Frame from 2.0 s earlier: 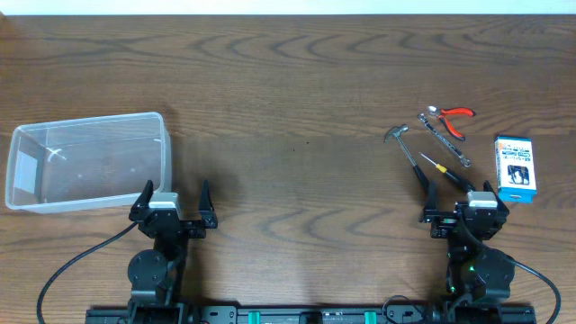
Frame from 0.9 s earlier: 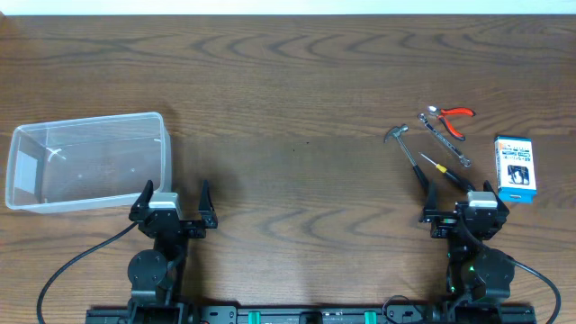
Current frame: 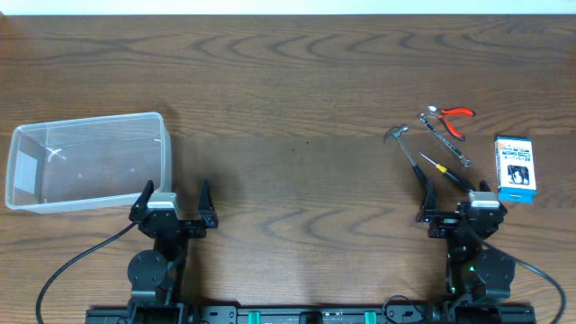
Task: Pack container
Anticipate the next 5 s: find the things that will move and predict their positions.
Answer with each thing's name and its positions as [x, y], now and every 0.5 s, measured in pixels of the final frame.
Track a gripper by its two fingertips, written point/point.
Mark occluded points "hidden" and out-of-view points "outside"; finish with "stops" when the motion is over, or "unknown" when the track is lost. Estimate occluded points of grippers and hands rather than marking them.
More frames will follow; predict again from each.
clear plastic container: [89, 162] [89, 162] [89, 162] [89, 162] [103, 161] [169, 155] [212, 154] [229, 154] [230, 154] [240, 153] [279, 151]
robot's left gripper: [156, 182]/[204, 181] [146, 167]/[196, 161] [119, 147]/[173, 135] [111, 139]/[118, 136] [163, 153]/[166, 151] [252, 144]/[253, 143] [299, 147]/[300, 147] [192, 122]/[194, 122] [107, 161]/[108, 161] [159, 160]/[160, 160] [206, 154]/[206, 154]
robot's right gripper: [429, 180]/[478, 182] [408, 176]/[450, 172] [397, 167]/[437, 165] [409, 167]/[411, 167] stops

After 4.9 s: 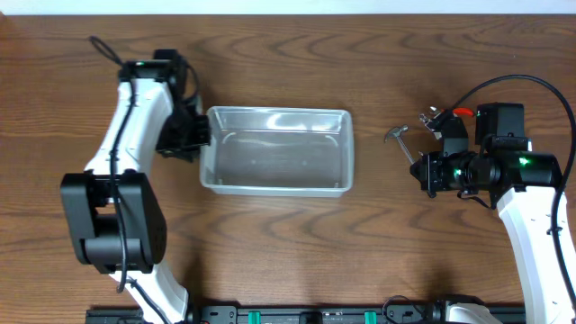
clear plastic container: [277, 151] [287, 151] stops
blue and white box: [516, 168] [516, 168] [516, 168] [516, 168] [516, 168] [516, 168] [516, 168] [516, 168] [516, 168] [514, 168] [471, 146]
robot's left gripper: [198, 155]/[199, 155] [211, 157]/[212, 157] [160, 138]/[205, 143] [96, 124]/[154, 116] [93, 128]/[150, 115] [109, 156]/[163, 145] stops
robot's right gripper: [411, 170]/[413, 170] [411, 170]/[413, 170] [409, 150]/[454, 147] [518, 127]/outside [544, 135]/outside [513, 147]/[559, 159] [499, 156]/[541, 163] [495, 161]/[537, 168] [492, 167]/[534, 175] [496, 167]/[530, 174] [498, 165]/[529, 172]

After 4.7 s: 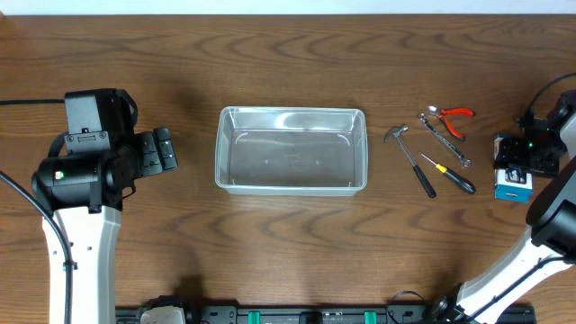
blue and white box: [513, 167] [444, 132] [375, 96] [320, 95] [289, 146] stops
robot's right gripper: [498, 166]/[529, 173] [498, 158]/[528, 165] [423, 66]/[457, 53] [284, 122]/[299, 94] [284, 158]/[295, 131] [289, 135]/[307, 98] [440, 82]/[490, 67] [420, 137]/[460, 125] [404, 150]/[436, 128] [395, 149]/[424, 128] [391, 157]/[418, 137]

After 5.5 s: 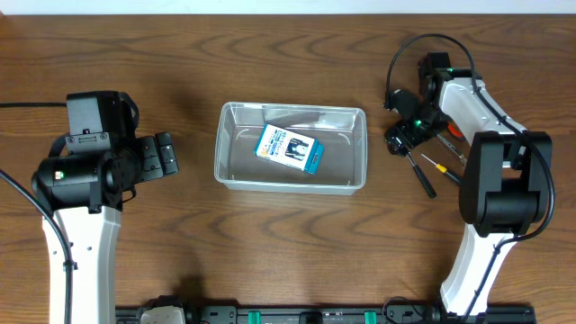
small black-handled hammer: [411, 160] [411, 160] [411, 160] [411, 160] [415, 159] [417, 159] [418, 156] [388, 88] [304, 130] [307, 160] [307, 160]
robot's right gripper: [391, 152]/[418, 135] [388, 151]/[414, 136] [392, 153]/[421, 138] [397, 153]/[417, 142] [403, 149]/[411, 145] [406, 148]/[408, 147] [406, 150]/[408, 150] [366, 75]/[367, 74] [286, 129]/[286, 127] [288, 166]/[294, 138] [365, 81]/[402, 43]

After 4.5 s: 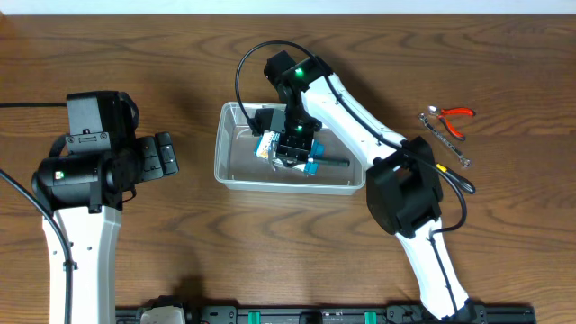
robot's right gripper: [288, 166]/[294, 138] [365, 81]/[402, 43] [429, 129]/[468, 111] [435, 185]/[479, 161] [442, 179]/[483, 156] [435, 193]/[467, 170] [435, 201]/[465, 180] [441, 198]/[470, 180] [441, 193]/[469, 176] [444, 189]/[469, 175] [450, 186]/[464, 178]

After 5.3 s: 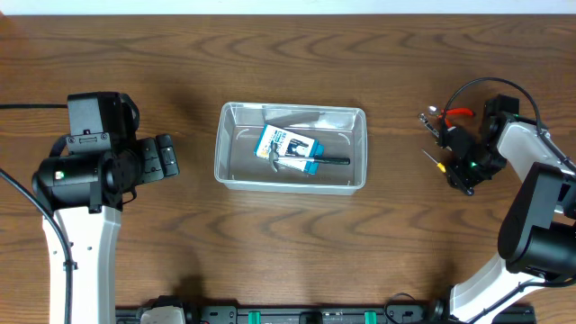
black and yellow screwdriver: [449, 174] [454, 170] [432, 165] [368, 150] [304, 134] [303, 151] [302, 169] [301, 183] stops
robot's right gripper: [451, 185]/[464, 178] [454, 182]/[460, 179] [451, 183]/[456, 180] [403, 101]/[408, 96] [303, 143]/[305, 137] [305, 174]/[313, 141] [397, 92]/[428, 57] [445, 134]/[474, 114] [432, 146]/[458, 129] [427, 160]/[451, 145] [432, 157]/[455, 143]

